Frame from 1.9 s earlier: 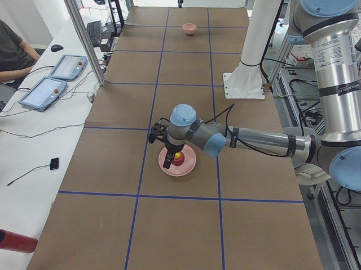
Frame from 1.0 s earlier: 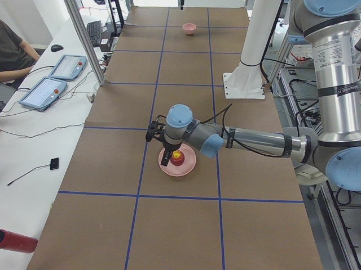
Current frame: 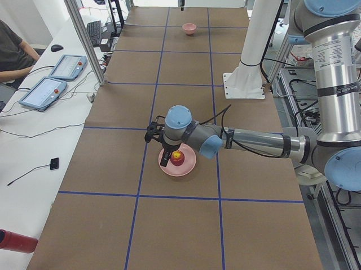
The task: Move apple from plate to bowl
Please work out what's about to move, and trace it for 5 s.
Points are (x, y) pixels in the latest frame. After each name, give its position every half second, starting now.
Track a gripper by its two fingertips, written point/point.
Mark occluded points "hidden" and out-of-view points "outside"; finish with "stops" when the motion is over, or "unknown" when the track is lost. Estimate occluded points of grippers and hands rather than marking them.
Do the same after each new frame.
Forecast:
small pink bowl: (189, 29) (189, 29) (189, 29) (189, 29) (189, 29) (189, 29) (187, 28) (183, 29) (169, 37) (166, 55) (163, 73)
left gripper: (163, 166)/(166, 160) (162, 165)/(165, 159) (161, 163)/(164, 158) (160, 162)/(163, 157) stops
right gripper: (182, 11)/(183, 11) (184, 15)/(185, 15) (186, 19)/(187, 19) (187, 22)/(188, 21) (188, 24)/(189, 23) (189, 27)/(189, 25) (187, 26)/(188, 24) (183, 27)/(184, 25) (170, 35)/(170, 32) (168, 52)/(168, 49) (165, 69)/(166, 66)

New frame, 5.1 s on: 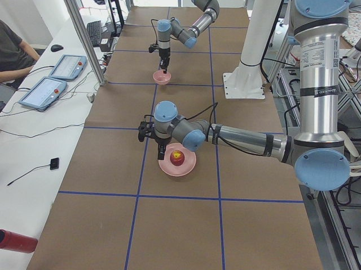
red-yellow apple: (177, 157) (177, 157) (177, 155) (177, 151) (178, 148) (168, 107) (165, 90) (163, 78) (162, 74) (162, 77) (161, 79)
left gripper: (161, 159)/(162, 154) (163, 161)/(164, 155) (167, 159)/(169, 152) (171, 156)/(174, 149) (175, 154)/(178, 146) (166, 110)/(169, 104) (164, 94)/(166, 88) (163, 82)/(164, 76) (164, 80)/(164, 75) (166, 85)/(166, 81) (168, 91)/(168, 87)
right gripper: (165, 74)/(165, 71) (164, 74)/(166, 72) (164, 68)/(167, 66) (163, 61)/(168, 58) (162, 55)/(169, 51) (170, 33)/(173, 30) (173, 26)/(175, 23) (176, 22)/(177, 20) stops

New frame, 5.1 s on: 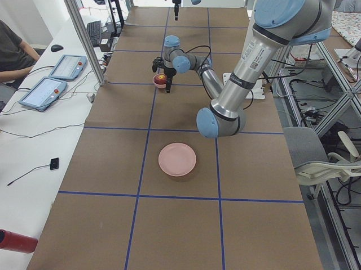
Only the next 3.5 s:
left gripper: (168, 93)/(169, 88) (165, 129)/(167, 123) (163, 156)/(165, 150) (162, 162)/(164, 156) (162, 164)/(164, 158) (163, 162)/(165, 156) stops

